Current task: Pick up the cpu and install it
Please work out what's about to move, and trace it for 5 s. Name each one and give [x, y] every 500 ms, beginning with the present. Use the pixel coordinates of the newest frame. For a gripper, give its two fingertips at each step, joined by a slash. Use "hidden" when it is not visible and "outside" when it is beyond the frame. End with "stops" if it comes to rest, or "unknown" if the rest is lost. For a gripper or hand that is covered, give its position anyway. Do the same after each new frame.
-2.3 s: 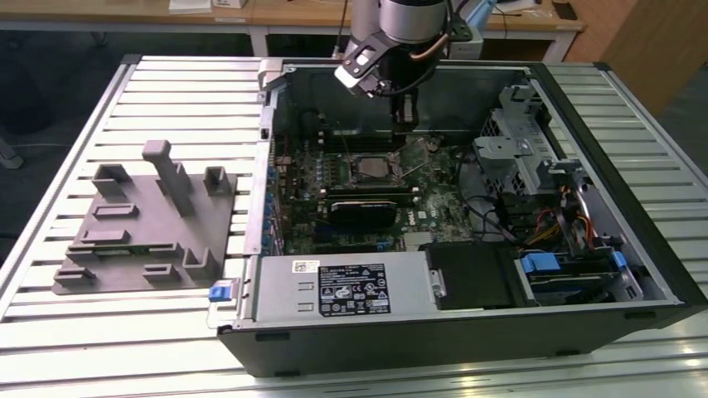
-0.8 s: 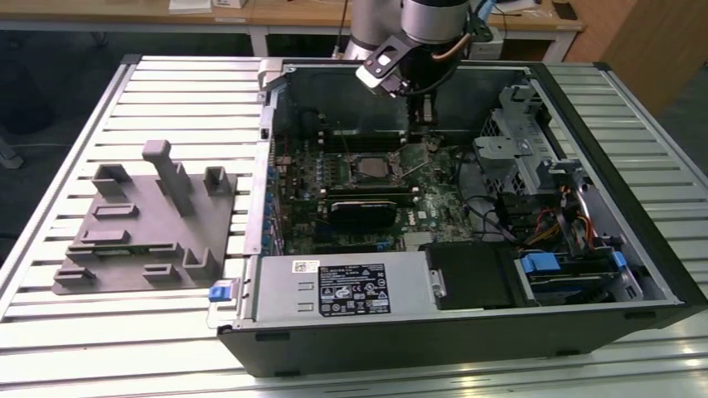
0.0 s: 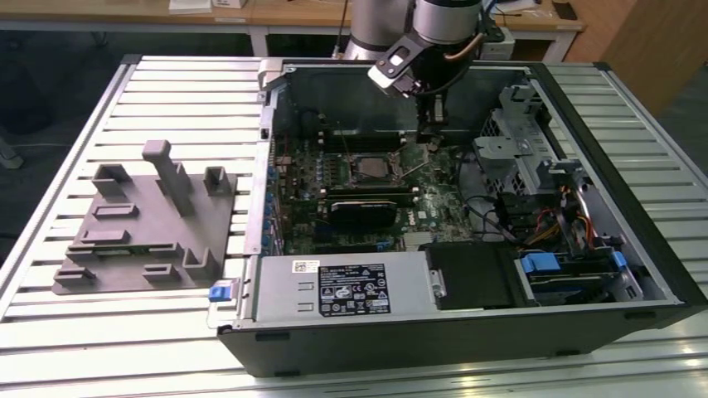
gripper: [422, 146]/[422, 146] [429, 146]/[429, 146] [434, 146]/[434, 146] [436, 147]/[436, 147] [438, 149]/[438, 149] [438, 153]/[437, 153] [437, 156]/[437, 155] [437, 156]/[437, 156] [436, 156]/[436, 156] [434, 156]/[434, 156] [429, 156]/[429, 156]

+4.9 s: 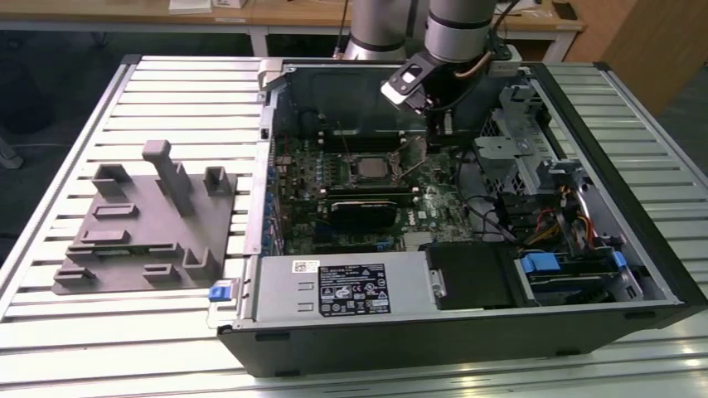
metal CPU socket retention frame: [410, 156] [407, 155] [404, 154] [400, 153] [396, 153] [390, 156] [382, 162] [376, 167] stops
gripper: [430, 156]/[430, 156] [424, 156]/[424, 156] [418, 157]/[418, 156] [411, 157]/[411, 157] [405, 157]/[405, 157] [400, 157]/[400, 157] [395, 157]/[395, 157] [389, 157]/[389, 157] [385, 158]/[385, 158] [382, 160]/[382, 160] [379, 162]/[379, 162]

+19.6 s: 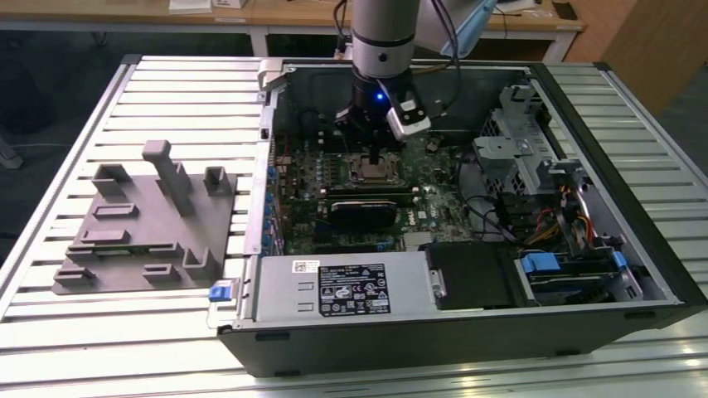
gripper: [374, 165]/[373, 165] [373, 165]/[373, 165] [373, 167]/[372, 167] [370, 167]/[370, 167] [367, 168]/[367, 168] [364, 169]/[363, 169] [361, 170]/[360, 170] stops

